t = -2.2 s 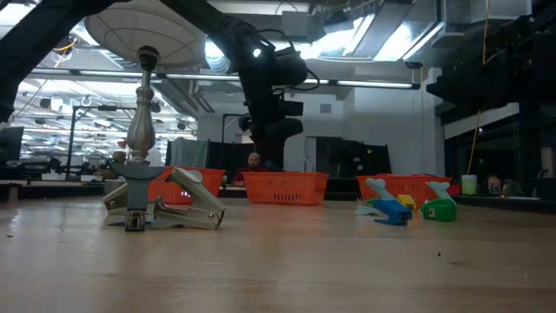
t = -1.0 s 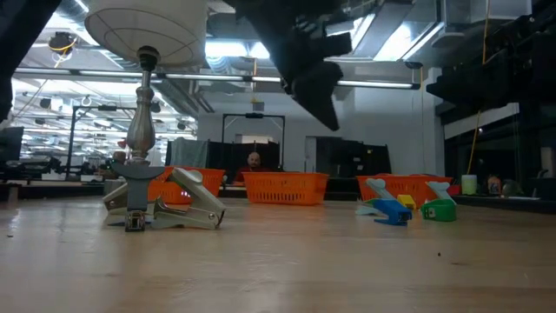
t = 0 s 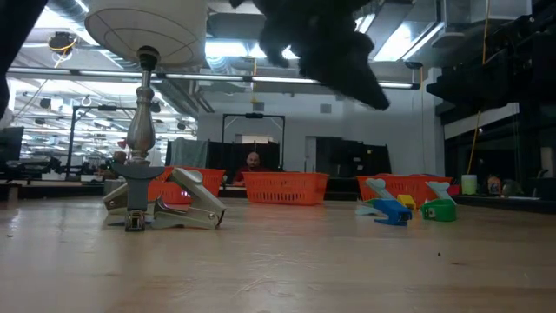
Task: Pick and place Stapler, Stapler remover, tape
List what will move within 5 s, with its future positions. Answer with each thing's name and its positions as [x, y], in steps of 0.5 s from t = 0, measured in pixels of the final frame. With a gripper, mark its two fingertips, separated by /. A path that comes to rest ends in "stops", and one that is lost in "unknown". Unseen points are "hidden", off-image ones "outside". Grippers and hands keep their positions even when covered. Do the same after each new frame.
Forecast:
blue stapler: [392, 212] [392, 212] [392, 212] [392, 212] [391, 212] [372, 198] [339, 149] [318, 146] [306, 153] hidden hidden
robot's left gripper: [384, 106]/[378, 106] [400, 146]/[395, 148] [389, 193]/[380, 198] [394, 213]/[379, 220] [389, 220]/[384, 223] [362, 203]/[360, 205] [329, 152]/[328, 152] [312, 150]/[311, 150] [298, 158]/[299, 158] stops

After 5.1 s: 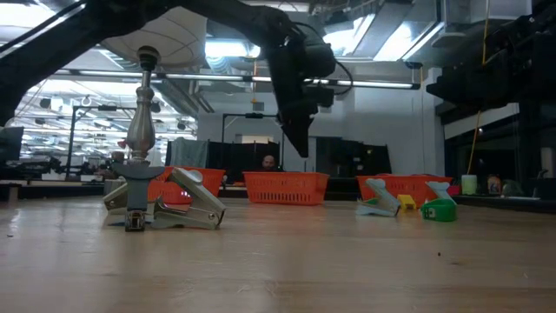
light grey staple remover: [378, 199] [378, 199] [378, 199] [378, 199] [378, 199] [378, 199] [378, 199] [381, 199] [390, 200] [396, 200] [390, 198]
robot's left gripper: [303, 156]/[304, 157] [314, 151]/[315, 154] [343, 142]/[347, 143] [367, 134]/[374, 135] [340, 122]/[347, 121] [345, 165]/[351, 168] [338, 182]/[350, 185] [356, 208]/[367, 215] [374, 207]/[380, 218] [384, 213]/[389, 221] [386, 215]/[389, 218]

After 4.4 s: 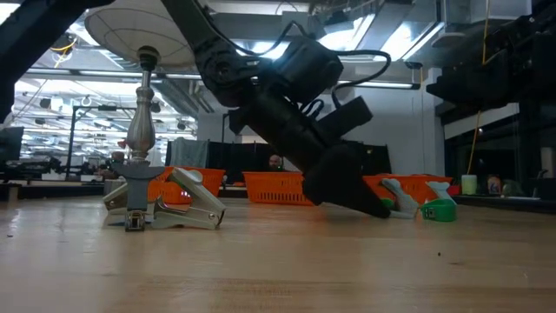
light grey staple remover: [397, 200] [391, 198] [386, 196] [371, 180] [342, 144] [298, 124] [245, 114] [192, 132] [168, 154] hidden hidden
robot's left gripper: [382, 212]/[388, 220] [386, 215]/[390, 218] [386, 211]/[387, 212] [361, 179]/[363, 180] [331, 142]/[332, 143] [306, 116]/[307, 117] [238, 112]/[239, 112] [185, 140]/[187, 140] [159, 159]/[162, 159] [154, 161]/[162, 163] [196, 151]/[206, 150]

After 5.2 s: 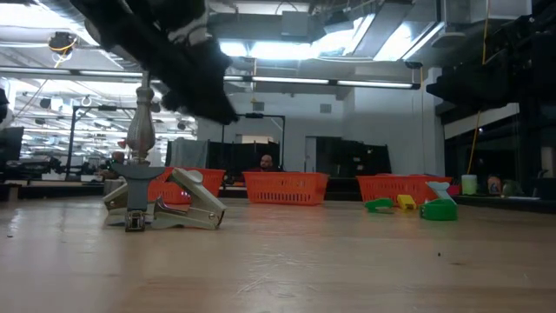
robot's left gripper: [230, 124]/[237, 121] [280, 99]/[284, 98] [355, 130]/[360, 132] [366, 148]/[370, 151] [374, 173]/[377, 178] [381, 169]/[383, 174] [383, 165]/[386, 168] [392, 134]/[397, 136] [385, 140]/[389, 142] [389, 187]/[392, 190] [388, 192]/[390, 194]

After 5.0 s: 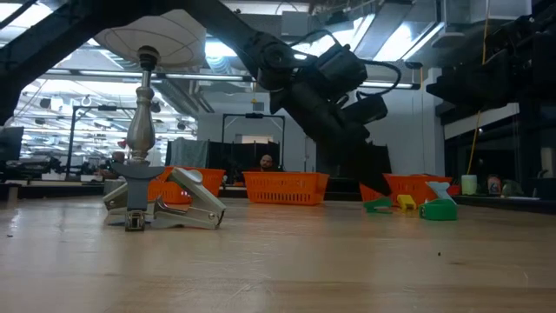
small green stapler: [379, 205] [374, 205] [370, 199] [357, 180] [324, 153] [290, 157] hidden hidden hidden hidden hidden
robot's left gripper: [388, 192]/[390, 194] [377, 208]/[379, 210] [377, 205]/[379, 207] [368, 177]/[371, 178] [330, 149]/[334, 151] [286, 158]/[291, 161] [296, 154]/[302, 158] [372, 125]/[380, 125] [427, 116]/[440, 114] [430, 194]/[458, 198] [436, 221]/[468, 227]

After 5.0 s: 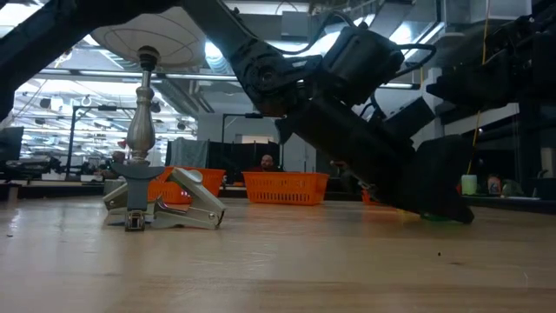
rounded green stapler: [439, 210] [428, 209] [399, 205] [335, 156] hidden hidden hidden hidden hidden hidden hidden
robot's left gripper: [436, 221]/[468, 227] [441, 224]/[449, 226] [396, 210]/[401, 212] [340, 158]/[343, 160] [294, 147]/[298, 151] [288, 154]/[296, 161] [278, 137]/[285, 145] [271, 71]/[278, 77] [240, 29]/[245, 31] [166, 92]/[164, 98] [102, 155]/[106, 161]

